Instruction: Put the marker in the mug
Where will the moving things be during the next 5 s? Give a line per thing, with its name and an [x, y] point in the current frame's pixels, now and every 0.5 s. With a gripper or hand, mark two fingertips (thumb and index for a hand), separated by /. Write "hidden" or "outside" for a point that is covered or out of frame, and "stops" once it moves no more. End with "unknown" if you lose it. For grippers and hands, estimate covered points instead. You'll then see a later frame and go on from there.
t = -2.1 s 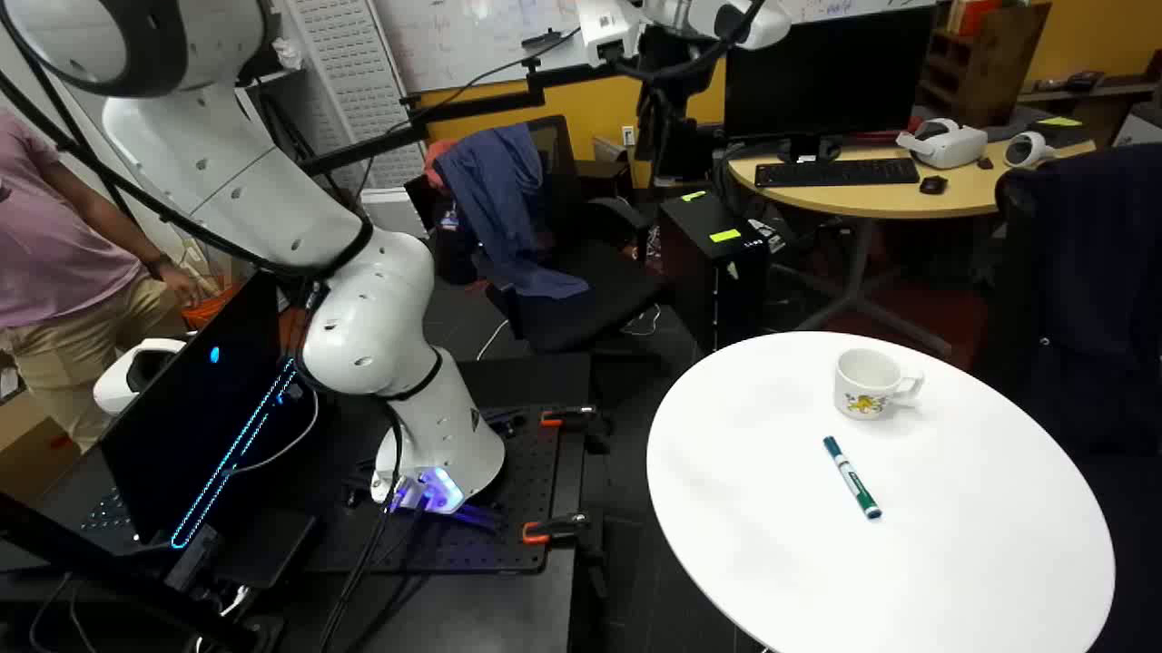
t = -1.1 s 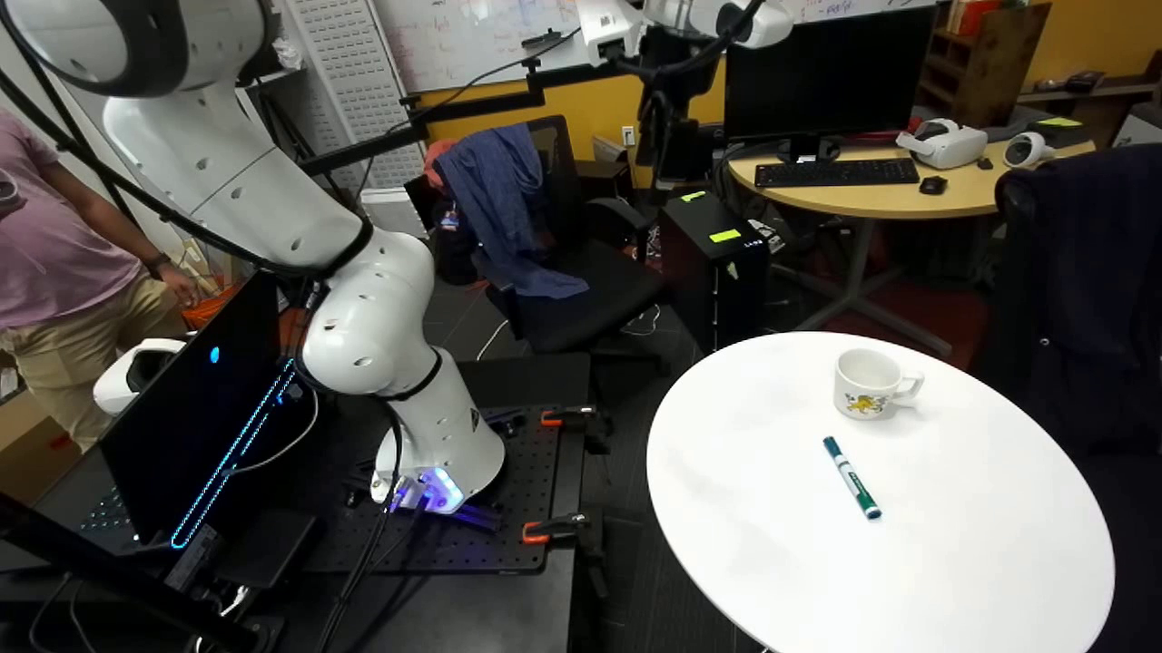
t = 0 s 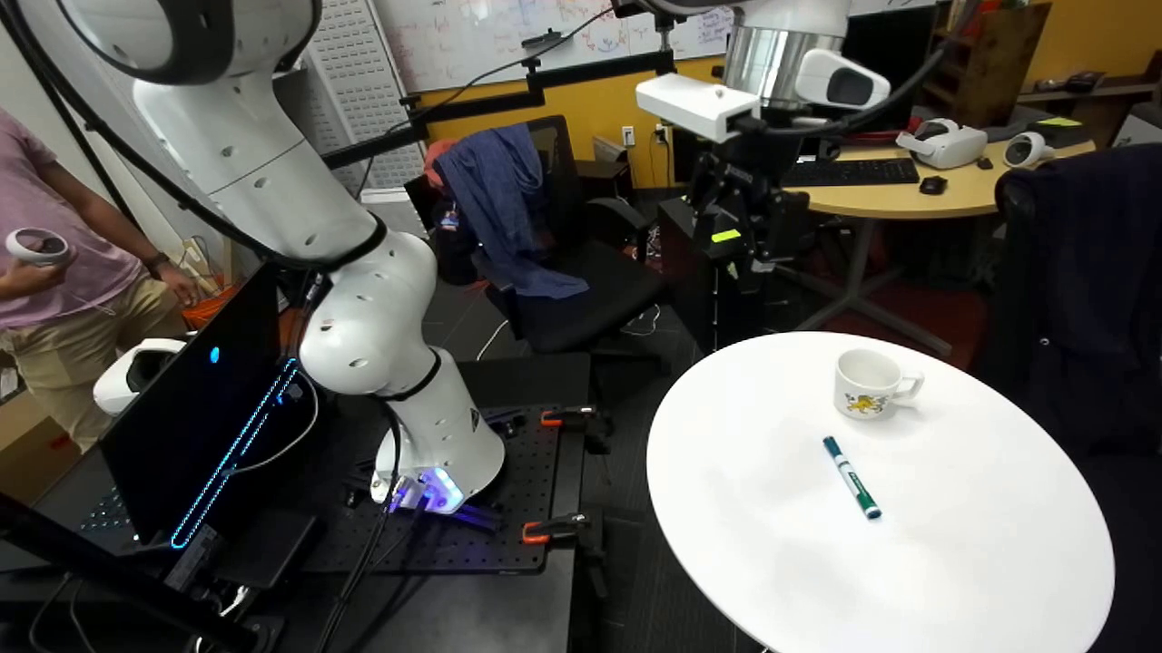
hand on the left: [40, 250]/[67, 265] [63, 262]/[91, 271] [64, 259]/[94, 268] outside [7, 229]/[30, 241] [23, 240]/[54, 250] [46, 245]/[79, 256] [65, 248]/[97, 258] [72, 252]/[104, 260] [74, 255]/[105, 264] [71, 261]/[101, 271]
gripper: [749, 289]/[703, 253] [782, 337]/[719, 298] [790, 360]/[720, 321] [789, 360]/[720, 322] [820, 376]/[743, 344] [854, 403]/[773, 379] [872, 420]/[794, 402] [877, 422]/[803, 406] [887, 430]/[814, 415] [890, 446]/[821, 435] [906, 455]/[837, 445]

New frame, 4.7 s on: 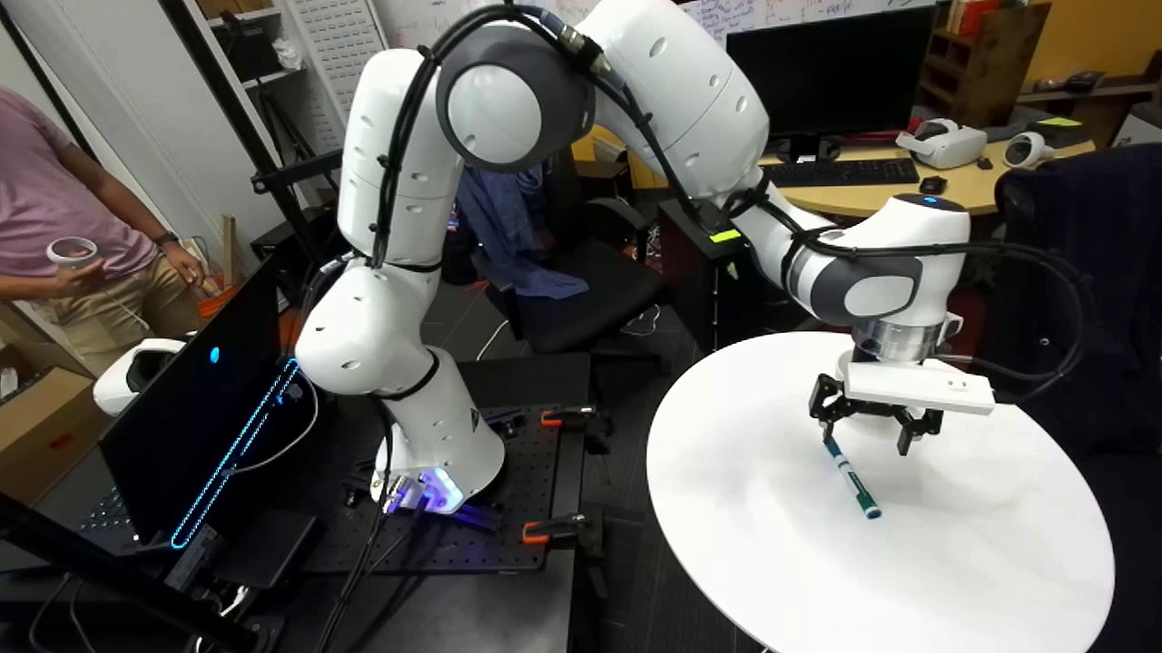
green marker: [852, 477] [852, 477] [852, 477] [852, 477] [852, 477] [850, 475] [852, 475] [870, 465] [894, 438] [894, 404] [884, 377]
hand on the left: [74, 256]/[105, 267] [69, 265]/[98, 274] [69, 266]/[98, 277] [74, 268]/[101, 279] [76, 268]/[103, 279] [80, 268]/[105, 281] [71, 265]/[96, 279] [51, 248]/[78, 263] [55, 231]/[82, 244] [71, 208]/[100, 221] [92, 199]/[121, 208]
gripper: [899, 450]/[830, 441] [905, 463]/[835, 452] [895, 478]/[827, 464] [885, 488]/[819, 471] [877, 491]/[819, 476] [857, 490]/[836, 485] [855, 490]/[841, 486] [874, 482]/[858, 478] [903, 452]/[886, 448] [906, 418]/[889, 415] [896, 386]/[879, 384]

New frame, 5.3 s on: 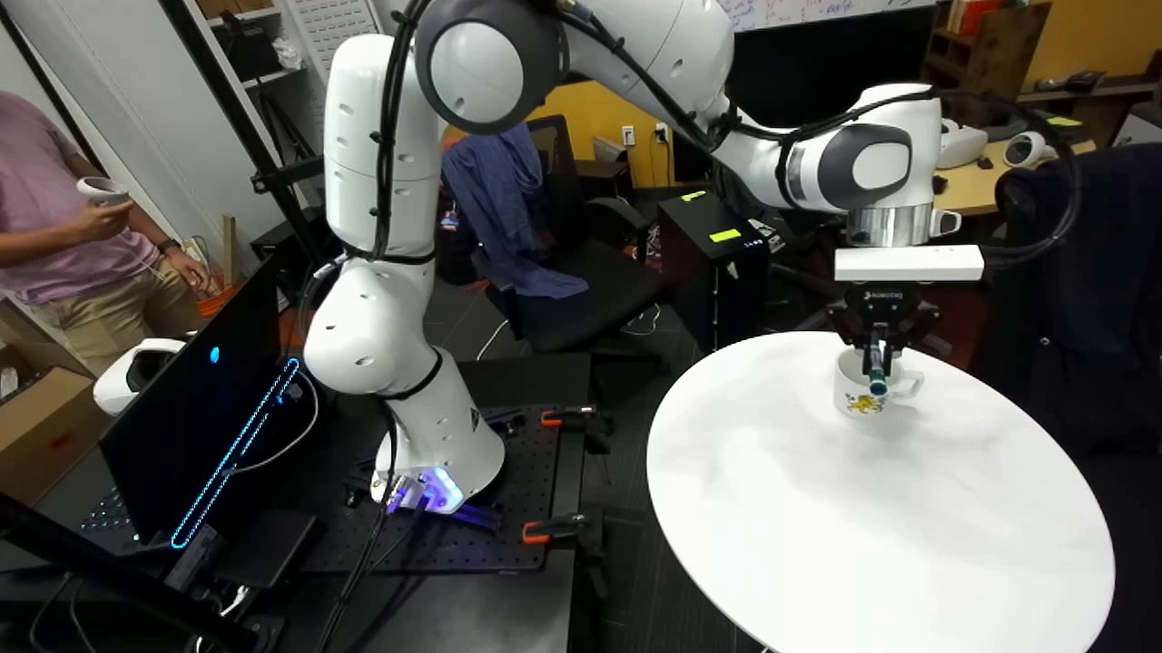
hand on the left: [104, 196]/[133, 203] [116, 193]/[145, 200] [129, 190]/[158, 197] [140, 190]/[169, 197] [146, 190]/[174, 198] [150, 190]/[177, 197] [152, 188]/[179, 195] [153, 186]/[181, 193] [144, 183]/[176, 191] [108, 179]/[142, 186] [55, 189]/[84, 196]
gripper: [885, 373]/[869, 372] [867, 362]/[852, 362] [890, 361]/[874, 361] [896, 366]/[881, 366] [904, 369]/[889, 369] [898, 375]/[883, 374] [891, 375]/[877, 375] [883, 373]/[867, 373] [904, 364]/[853, 363] [926, 348]/[859, 346] [968, 305]/[888, 307]

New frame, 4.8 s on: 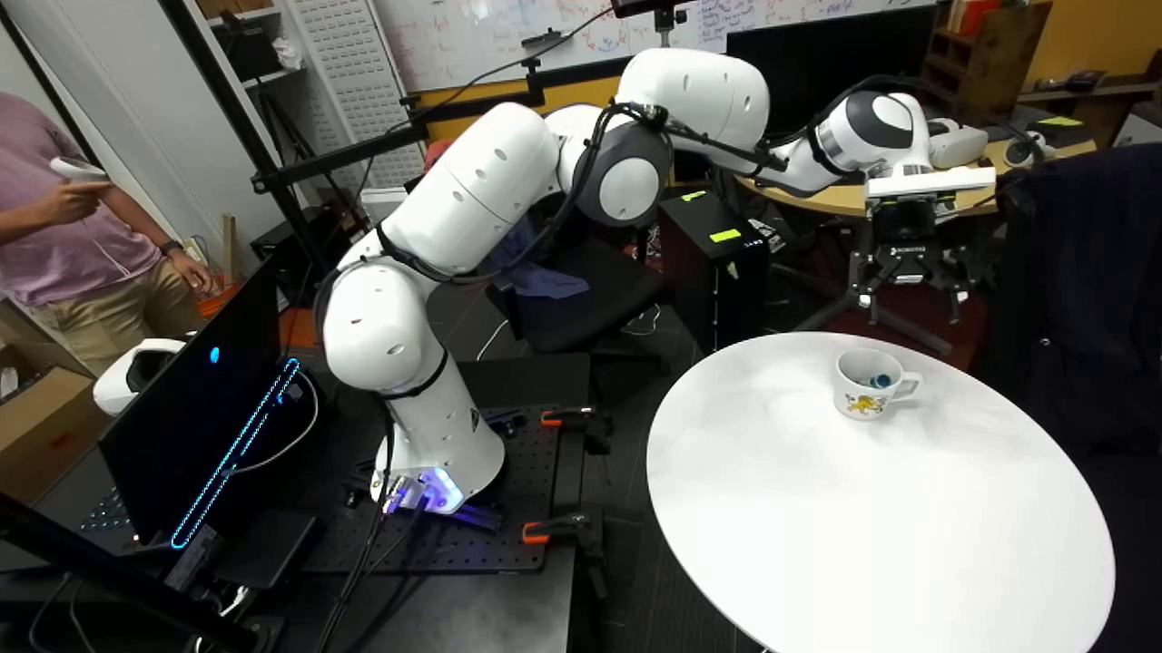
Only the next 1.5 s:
hand on the left: [76, 178]/[111, 183] [24, 205]/[44, 215] outside outside
hand on the right: [192, 285]/[214, 290] [163, 308]/[182, 314] [131, 331]/[148, 335] [137, 327]/[154, 332]
gripper: [952, 321]/[877, 322] [995, 302]/[907, 305] [1075, 337]/[959, 335] [1104, 363]/[972, 358]

